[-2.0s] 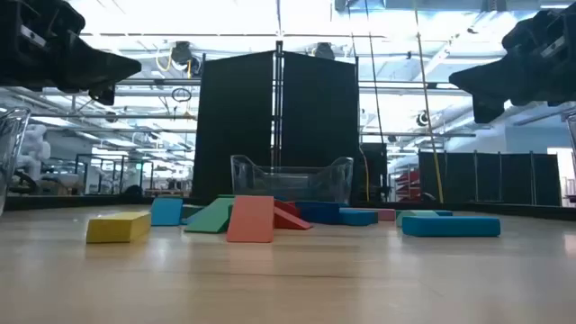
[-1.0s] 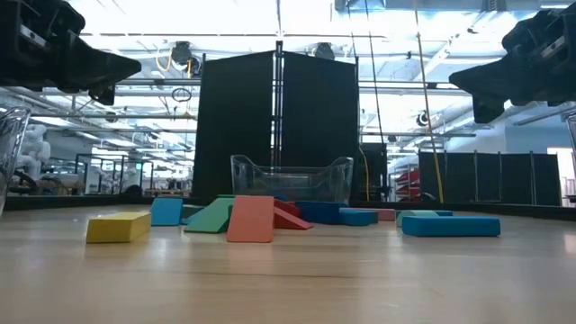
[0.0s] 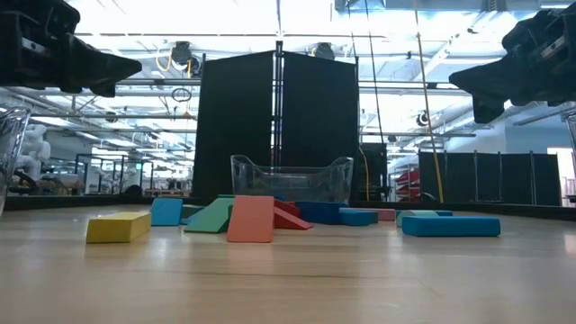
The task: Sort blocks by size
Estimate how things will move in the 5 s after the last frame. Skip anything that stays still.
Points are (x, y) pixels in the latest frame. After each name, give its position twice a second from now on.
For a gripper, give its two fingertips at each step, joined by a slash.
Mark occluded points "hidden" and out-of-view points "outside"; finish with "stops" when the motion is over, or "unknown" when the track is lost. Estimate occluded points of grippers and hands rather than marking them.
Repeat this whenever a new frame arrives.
robot's left gripper: (140, 55)/(140, 55) (141, 48)/(141, 48) (146, 43)/(146, 43) (156, 49)/(155, 45) (183, 55)/(183, 50) (222, 63)/(225, 58) (240, 59)/(244, 54) (241, 111)/(246, 108) (234, 151)/(249, 145) (224, 189)/(239, 190) (233, 195)/(247, 195)
robot's right gripper: (450, 80)/(449, 81) (451, 52)/(451, 53) (449, 44)/(449, 45) (437, 56)/(437, 61) (426, 70)/(428, 77) (417, 73)/(420, 80) (415, 73)/(416, 81) (407, 94)/(410, 102) (399, 105)/(402, 114) (396, 100)/(399, 109) (396, 101)/(399, 110)

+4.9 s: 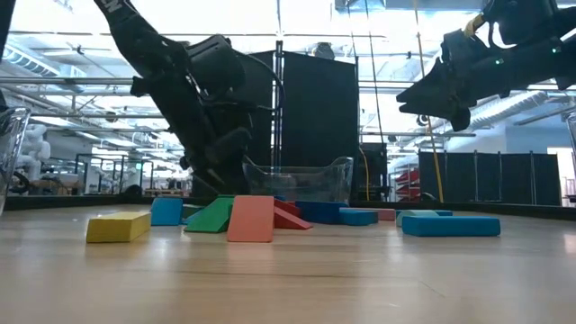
long blue block: hidden hidden hidden hidden hidden hidden hidden (255, 195) (270, 154) (296, 119) (314, 89)
robot's left gripper: (234, 190)/(248, 190) (229, 203)/(242, 205) (229, 201)/(242, 205) (232, 198)/(246, 201) (232, 198)/(246, 202) (233, 199)/(245, 201) (234, 199)/(244, 201) (238, 191)/(245, 193) (249, 141)/(255, 138) (271, 110)/(276, 100) (291, 78)/(294, 62)
robot's right gripper: (396, 101)/(399, 110) (396, 100)/(399, 109) (396, 100)/(399, 109) (397, 102)/(399, 111) (397, 102)/(399, 111) (397, 102)/(399, 111) (397, 105)/(400, 114) (398, 106)/(400, 115) (402, 98)/(400, 108) (392, 79)/(383, 82) (355, 87)/(349, 80)

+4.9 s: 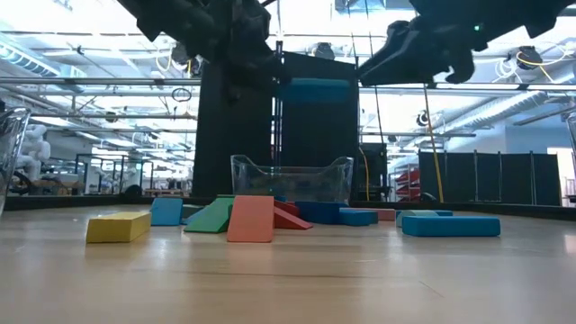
long blue block: (313, 91) (318, 80) (320, 86) (387, 79) (427, 75) hidden hidden hidden hidden hidden hidden
robot's left gripper: (289, 82)/(292, 67) (293, 73)/(296, 56) (295, 69)/(298, 51) (293, 77)/(294, 65) (291, 81)/(293, 78) (293, 76)/(294, 74) (285, 86)/(287, 85) (293, 132)/(295, 134) (314, 142)/(319, 145) (323, 132)/(329, 130) (337, 167)/(339, 171)
robot's right gripper: (359, 83)/(354, 77) (341, 86)/(337, 78) (341, 86)/(339, 84) (388, 74)/(386, 72) (489, 40)/(483, 44) outside outside outside outside outside outside

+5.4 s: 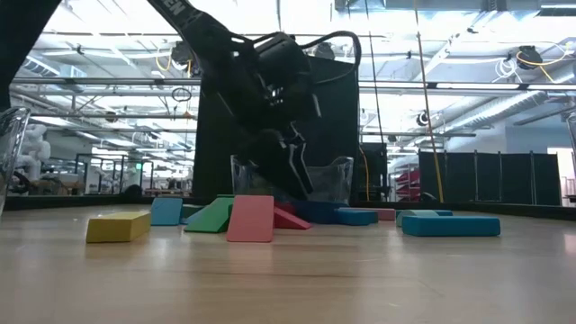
long blue block: (284, 204) hidden hidden hidden hidden hidden (333, 148) (345, 127) (360, 91) (366, 72) (374, 70)
robot's left gripper: (310, 185)/(304, 191) (299, 192)/(293, 199) (300, 202)/(293, 208) (297, 205)/(292, 208) (295, 204)/(293, 206) (296, 190)/(295, 193) (312, 155)/(312, 156) (331, 125)/(329, 119) (353, 80)/(349, 67) (355, 69)/(352, 54) (355, 69)/(351, 55)
robot's right gripper: outside outside outside outside outside/(563, 5) (552, 36)/(533, 46) (493, 74)/(484, 74) (460, 63)/(447, 60) (411, 49)/(400, 41) (382, 71)/(373, 60) (378, 66)/(376, 63)

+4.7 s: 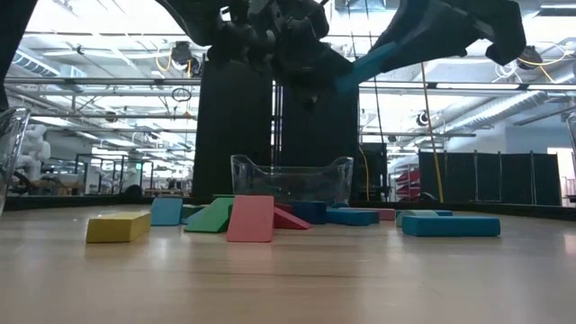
long blue block: (367, 68) (378, 71) (410, 53) (459, 41) (541, 55) hidden hidden hidden hidden hidden hidden
robot's left gripper: (355, 70)/(351, 55) (356, 76)/(354, 62) (354, 89)/(352, 76) (353, 94)/(353, 84) (348, 105)/(347, 98) (345, 110)/(345, 103) (340, 116)/(340, 110) (336, 121)/(336, 121) (335, 127)/(335, 127) (335, 129)/(333, 132) (333, 156)/(331, 162)
robot's right gripper: (380, 68)/(372, 59) (384, 67)/(381, 63) (422, 44)/(419, 44) (472, 29)/(467, 33) (562, 32)/(553, 40) outside outside outside outside outside outside

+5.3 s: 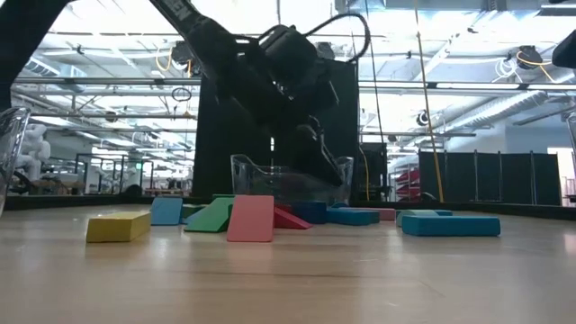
flat red block: (377, 214) (377, 214) (377, 214) (374, 213) (372, 213) (364, 213) stops
robot's left gripper: (341, 166)/(342, 173) (353, 173)/(356, 178) (364, 202)/(369, 208) (353, 210)/(355, 212) (350, 212)/(352, 214) (344, 177)/(347, 181) (346, 158)/(348, 160) (338, 179)/(345, 182) (331, 202)/(341, 207) (336, 204)/(339, 206) (338, 200)/(341, 200)
robot's right gripper: outside outside outside outside outside outside outside outside/(553, 52) outside/(552, 53) (567, 32)/(533, 53) (504, 38)/(483, 46)

